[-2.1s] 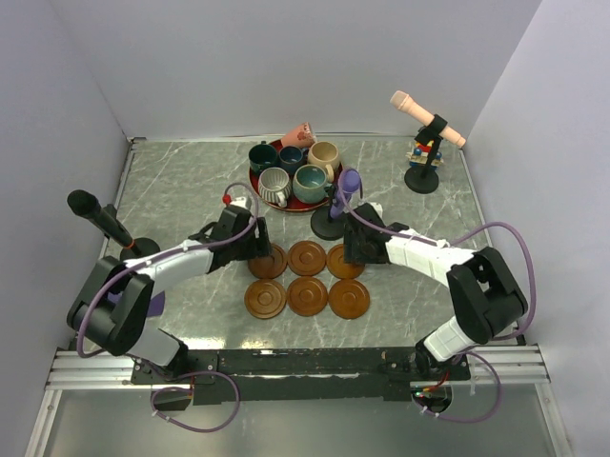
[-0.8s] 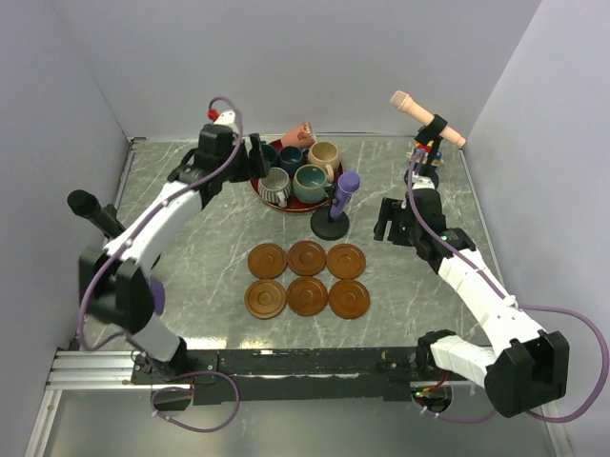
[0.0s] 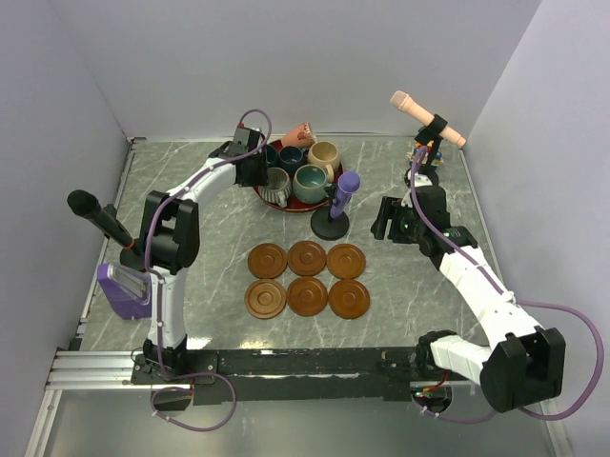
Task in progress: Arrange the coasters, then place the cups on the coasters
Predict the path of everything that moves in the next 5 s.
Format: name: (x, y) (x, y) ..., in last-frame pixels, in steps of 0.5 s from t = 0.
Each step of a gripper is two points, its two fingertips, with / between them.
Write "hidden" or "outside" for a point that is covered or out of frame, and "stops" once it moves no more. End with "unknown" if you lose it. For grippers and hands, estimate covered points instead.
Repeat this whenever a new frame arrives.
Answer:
striped mug: (274, 187) (275, 188) (275, 179) (271, 192) (275, 224) (283, 244) (288, 250) (289, 254) (288, 255) (287, 252) (289, 250)
robot's left gripper: (255, 185)/(267, 184) (260, 184)/(260, 184) (260, 176)/(260, 176) (256, 176)/(256, 176) (260, 217)/(260, 217) (274, 225)/(274, 225) (278, 229)/(278, 229) (284, 231)/(284, 231) (256, 224)/(284, 237) (262, 241)/(284, 262) (272, 260)/(277, 266)
robot's right gripper: (373, 228)/(395, 231) (371, 229)/(394, 231) (372, 229)/(395, 232) (382, 223)/(408, 226) (362, 184)/(390, 177) (291, 238)/(315, 227) (294, 239)/(316, 233) (301, 242)/(306, 241) (303, 248)/(306, 247) (303, 243)/(306, 243) (305, 242)/(308, 241)

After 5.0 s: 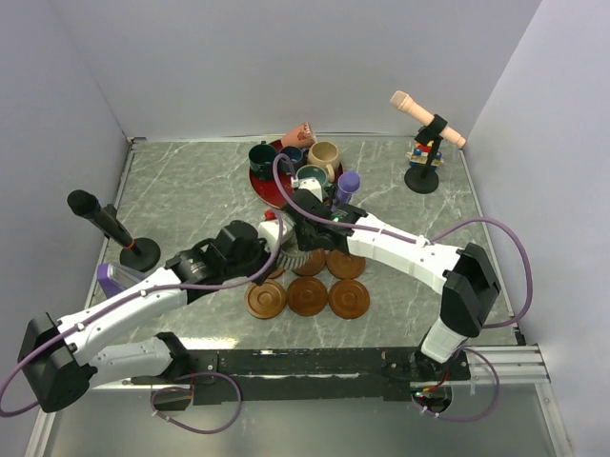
striped mug: (289, 249) (293, 267) (298, 276) (303, 263) (296, 252) (277, 251) (269, 255) stops
robot's left gripper: (272, 262)/(276, 266) (273, 277)/(275, 281) (279, 284)/(281, 289) (266, 256)/(285, 283) (222, 198)/(251, 209) (179, 179)/(212, 175) stops
robot's right gripper: (305, 241)/(307, 240) (296, 251)/(313, 243) (295, 264)/(304, 254) (313, 255)/(314, 254) (326, 237)/(329, 236) (297, 243)/(300, 243) (290, 248)/(292, 248) (284, 248)/(287, 248) stops

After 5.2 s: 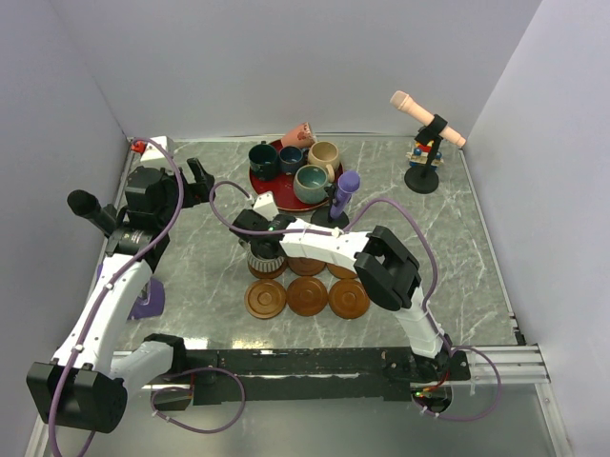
light teal mug: (312, 184) (312, 184) (312, 184) (312, 184) (312, 184) (312, 184) (312, 184) (311, 185) (301, 187) (287, 189) (284, 203)
robot's left gripper: (179, 181)/(212, 177) (180, 182)/(213, 177) (181, 182)/(214, 177) (181, 182)/(214, 178) (201, 187)/(234, 186) (252, 177)/(274, 179) (280, 173)/(299, 173) (294, 180)/(304, 181) (290, 184)/(291, 184) (266, 185)/(266, 185) (263, 193)/(264, 193)
robot's right gripper: (283, 245)/(285, 244) (277, 246)/(288, 241) (272, 246)/(291, 239) (264, 237)/(288, 228) (278, 226)/(304, 217) (330, 227)/(355, 225) (346, 244)/(371, 243) (349, 256)/(373, 254) (348, 258)/(373, 256) (346, 249)/(371, 250) (323, 233)/(348, 230)

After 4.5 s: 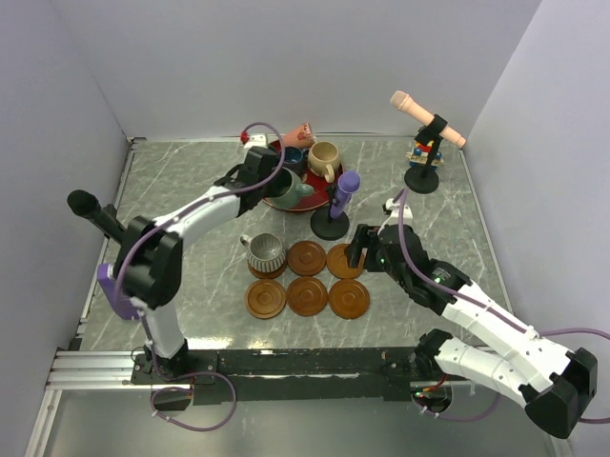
light teal mug: (287, 189) (284, 202) (300, 241) (303, 247) (303, 252) (307, 260) (318, 267) (318, 268) (317, 270) stops
robot's left gripper: (266, 185)/(266, 185) (263, 193)/(264, 193) (289, 220)/(290, 220) (294, 225)/(295, 226) (294, 228)/(295, 228) (282, 221)/(302, 232) (284, 228)/(306, 247) (293, 238)/(309, 251) (296, 241)/(308, 251) (306, 249)/(307, 249) (306, 253)/(306, 253)
robot's right gripper: (346, 249)/(371, 250) (323, 233)/(348, 230) (312, 230)/(336, 224) (311, 232)/(331, 228) (319, 234)/(320, 234) (323, 245)/(326, 244) (324, 248)/(326, 246) (324, 248)/(325, 247) (323, 251)/(324, 250) stops

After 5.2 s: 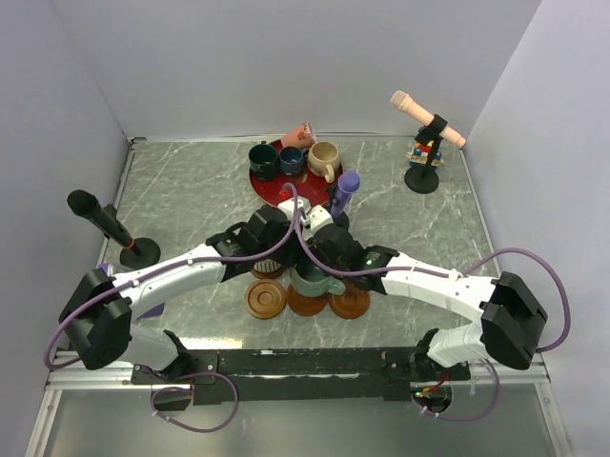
light teal mug: (315, 274) (330, 266) (371, 254) (394, 250) (396, 251) (396, 251) (396, 250) (394, 246) (392, 242) (392, 241) (391, 253)
robot's left gripper: (305, 254)/(305, 254) (296, 248)/(317, 260) (284, 228)/(312, 243) (265, 205)/(295, 216) (261, 207)/(290, 217) stops
robot's right gripper: (322, 256)/(324, 255) (339, 247)/(341, 246) (400, 243)/(403, 244) (416, 247)/(418, 249) (401, 236)/(425, 250) (404, 232)/(431, 237) (401, 238)/(416, 238) (418, 244)/(418, 244) (400, 235)/(419, 238) (411, 233)/(411, 233) (425, 253)/(425, 253)

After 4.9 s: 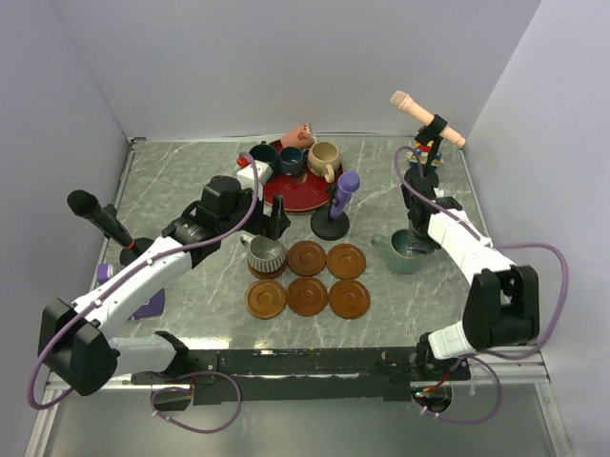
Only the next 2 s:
light teal mug: (400, 251) (361, 257) (318, 245) (305, 237) (313, 240)
robot's left gripper: (262, 210)/(289, 222) (240, 200)/(271, 206) (220, 192)/(252, 194) stops
robot's right gripper: (424, 251)/(424, 251) (395, 274)/(395, 274) (326, 240)/(326, 241) (331, 243)/(332, 243) (340, 248)/(340, 248)

